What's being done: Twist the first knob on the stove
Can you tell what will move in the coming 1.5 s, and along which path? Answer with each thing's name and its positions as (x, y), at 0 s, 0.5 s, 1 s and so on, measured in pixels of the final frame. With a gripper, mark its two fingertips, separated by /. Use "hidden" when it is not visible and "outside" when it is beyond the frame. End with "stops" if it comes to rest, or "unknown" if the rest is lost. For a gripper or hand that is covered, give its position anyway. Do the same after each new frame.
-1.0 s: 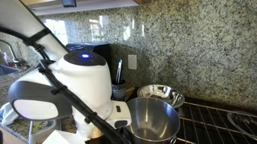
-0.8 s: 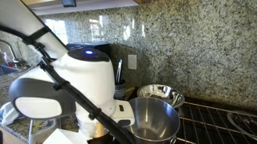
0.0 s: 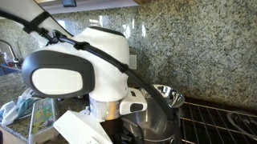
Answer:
gripper: outside/(99, 142) outside/(96, 133) (110, 139)/(88, 124) (102, 142)/(80, 128)

